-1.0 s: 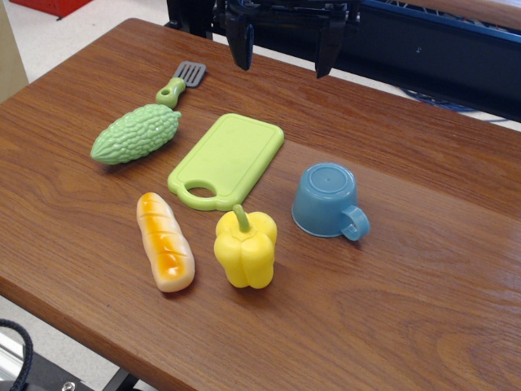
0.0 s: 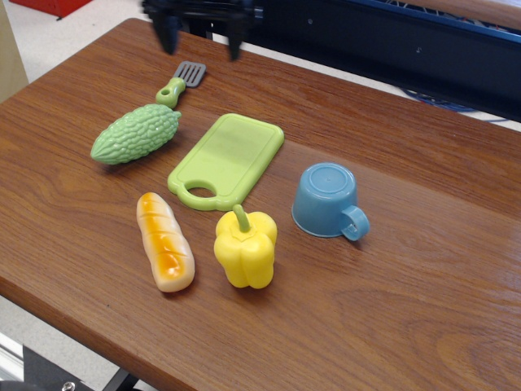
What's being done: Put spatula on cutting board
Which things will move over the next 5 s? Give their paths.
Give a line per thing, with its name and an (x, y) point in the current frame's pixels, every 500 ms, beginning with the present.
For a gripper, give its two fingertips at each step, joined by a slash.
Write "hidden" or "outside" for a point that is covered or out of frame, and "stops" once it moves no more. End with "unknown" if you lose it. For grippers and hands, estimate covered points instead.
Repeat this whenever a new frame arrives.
green-handled gray spatula: (181, 85) (181, 85) (181, 85) (181, 85) (184, 86) (184, 86) (177, 84) (185, 73) (217, 25) (199, 76) (180, 121)
black robot gripper: (169, 54)/(234, 60) (159, 56)/(218, 63) (154, 59)/(210, 65) (157, 70)/(209, 76) (165, 95)/(215, 100) (140, 102)/(187, 108) (155, 102)/(181, 105) (163, 92)/(191, 93) (199, 46)/(228, 43) (175, 98)/(207, 99) (155, 144)/(186, 147)

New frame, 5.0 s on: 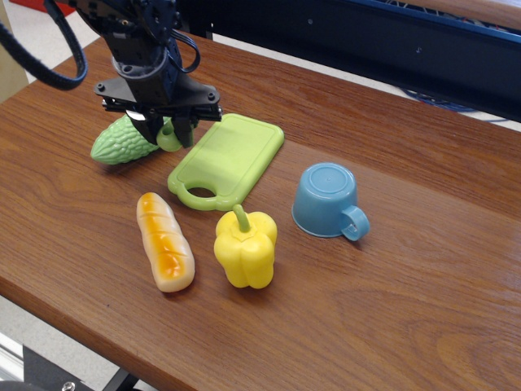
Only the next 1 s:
green-handled gray spatula: (180, 121) (203, 121) (221, 132)
black robot gripper: (155, 144)/(186, 147) (178, 143)/(211, 147) (196, 153)/(227, 157)

